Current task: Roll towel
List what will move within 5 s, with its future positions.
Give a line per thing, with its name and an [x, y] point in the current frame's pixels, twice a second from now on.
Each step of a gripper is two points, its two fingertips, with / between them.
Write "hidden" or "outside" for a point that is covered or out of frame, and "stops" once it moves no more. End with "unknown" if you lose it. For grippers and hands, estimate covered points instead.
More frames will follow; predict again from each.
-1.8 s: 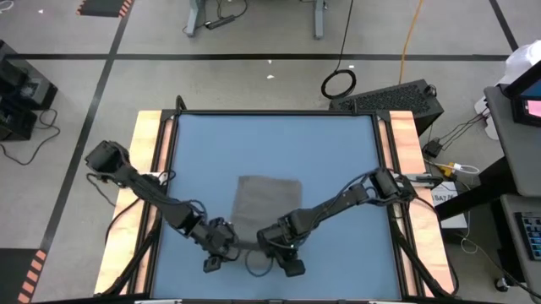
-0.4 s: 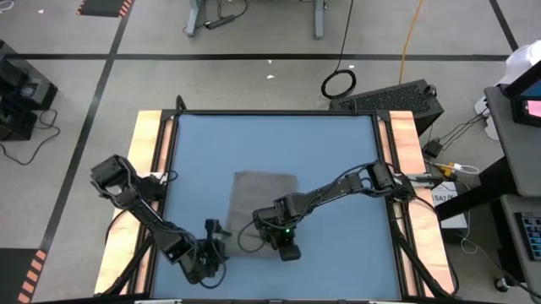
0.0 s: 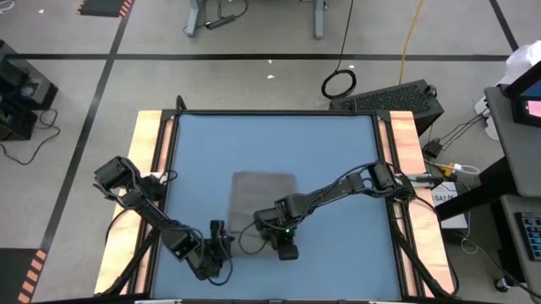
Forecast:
robot's left gripper: [232, 239]/[231, 254] [230, 250]/[230, 252] [231, 251]/[231, 254] [231, 251]/[231, 254] [235, 245]/[234, 250] [227, 241]/[225, 254] [234, 250]/[229, 271] [234, 247]/[231, 271] [229, 240]/[227, 263] [228, 250]/[228, 254] [232, 254]/[231, 256]
robot's right gripper: [281, 249]/[280, 246] [291, 251]/[289, 240] [282, 263]/[282, 247] [283, 256]/[284, 238] [283, 253]/[283, 244] [282, 256]/[282, 254] [280, 260]/[280, 259] [278, 256]/[278, 255] [277, 255]/[278, 254] [276, 254]/[276, 251] [286, 258]/[286, 246]

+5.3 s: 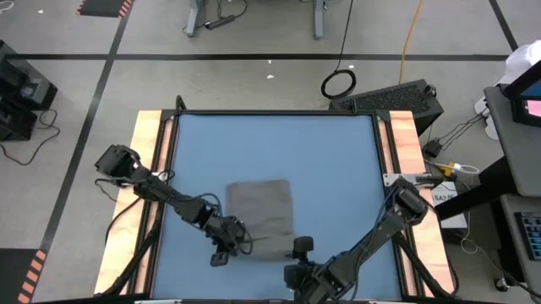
robot's left gripper: [236, 254]/[235, 256] [231, 254]/[231, 256] [231, 254]/[231, 256] [236, 250]/[233, 259] [225, 246]/[220, 262] [228, 253]/[223, 271] [231, 243]/[229, 259] [227, 252]/[223, 269] [226, 250]/[220, 272] [229, 242]/[228, 261] [231, 246]/[231, 254]
robot's right gripper: [285, 270]/[285, 255] [284, 253]/[285, 237] [283, 253]/[283, 236] [283, 251]/[283, 250] [280, 259]/[280, 258] [279, 257]/[279, 256] [278, 257]/[278, 256] [279, 258]/[279, 257] [278, 257]/[278, 256] [277, 257]/[278, 256] [283, 265]/[284, 255]

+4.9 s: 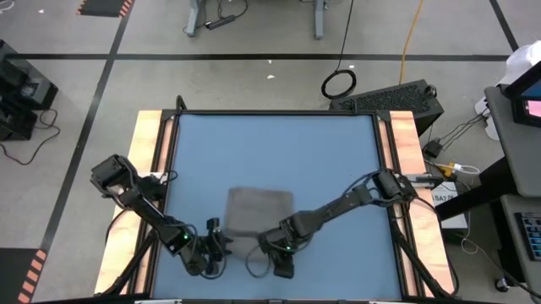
robot's left gripper: [231, 243]/[231, 253] [231, 254]/[230, 258] [231, 249]/[230, 253] [231, 249]/[231, 253] [234, 244]/[232, 255] [227, 249]/[221, 265] [228, 257]/[221, 275] [232, 247]/[226, 267] [231, 252]/[230, 259] [231, 259]/[231, 263] [232, 258]/[232, 260]
robot's right gripper: [279, 265]/[280, 257] [285, 272]/[285, 255] [278, 263]/[280, 245] [279, 262]/[282, 248] [280, 266]/[280, 262] [277, 263]/[277, 261] [277, 261]/[277, 260] [275, 258]/[275, 257] [275, 256]/[276, 249] [281, 269]/[283, 253] [276, 264]/[277, 245]

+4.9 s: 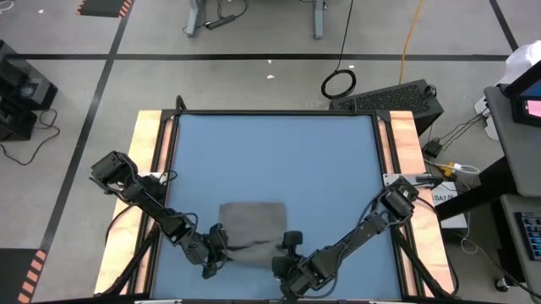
robot's left gripper: [232, 258]/[232, 260] [233, 258]/[233, 261] [223, 245]/[220, 255] [217, 251]/[214, 262] [223, 252]/[219, 269] [229, 248]/[227, 261] [231, 255]/[231, 257] [234, 249]/[234, 250] [236, 245]/[236, 247] [237, 241]/[237, 244] [224, 255]/[217, 268]
robot's right gripper: [277, 266]/[278, 247] [277, 263]/[280, 246] [278, 264]/[278, 263] [276, 267]/[276, 265] [275, 268]/[276, 266] [275, 268]/[276, 265] [286, 274]/[288, 260] [282, 272]/[283, 256] [283, 255]/[285, 240] [282, 256]/[282, 250] [273, 268]/[274, 266]

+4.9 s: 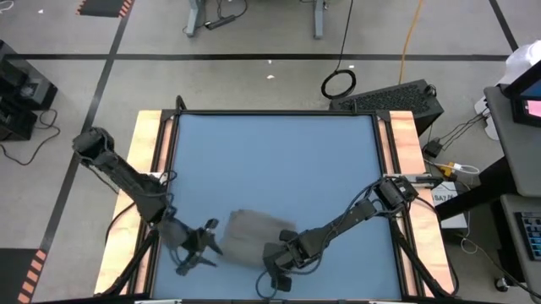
robot's left gripper: [224, 256]/[218, 266] [226, 257]/[219, 274] [234, 246]/[229, 263] [233, 254]/[233, 256] [236, 249]/[235, 251] [231, 249]/[231, 252] [229, 250]/[228, 253] [225, 250]/[220, 262] [223, 257]/[218, 271] [228, 253]/[224, 267] [227, 251]/[220, 272]
robot's right gripper: [275, 265]/[276, 263] [273, 272]/[273, 270] [275, 273]/[275, 271] [277, 275]/[278, 269] [284, 284]/[286, 269] [279, 272]/[284, 255] [273, 274]/[277, 257] [276, 274]/[277, 268] [273, 267]/[274, 263] stops

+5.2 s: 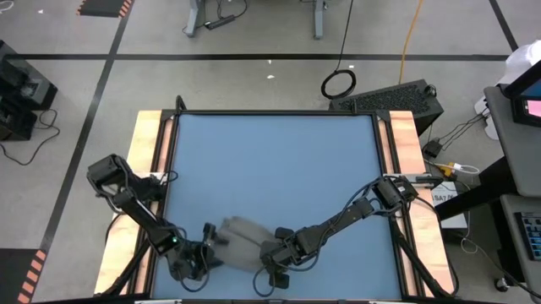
gray towel: [248, 245] [249, 246] [250, 246] [254, 249] [259, 252] [262, 247] [261, 246] [260, 245] [257, 244] stops
robot's left gripper: [228, 245]/[222, 265] [230, 246]/[226, 267] [229, 243]/[225, 263] [232, 246]/[229, 259] [232, 252]/[232, 254] [237, 245]/[237, 247] [238, 242]/[238, 245] [240, 240]/[239, 243] [235, 235]/[232, 245] [229, 248]/[223, 264] [236, 240]/[230, 259]
robot's right gripper: [272, 264]/[272, 261] [272, 265]/[273, 262] [273, 267]/[273, 264] [274, 271]/[275, 264] [282, 283]/[284, 266] [278, 272]/[282, 257] [280, 268]/[285, 247] [280, 267]/[284, 253] [280, 264]/[280, 261] [278, 268]/[278, 265] [277, 268]/[277, 265]

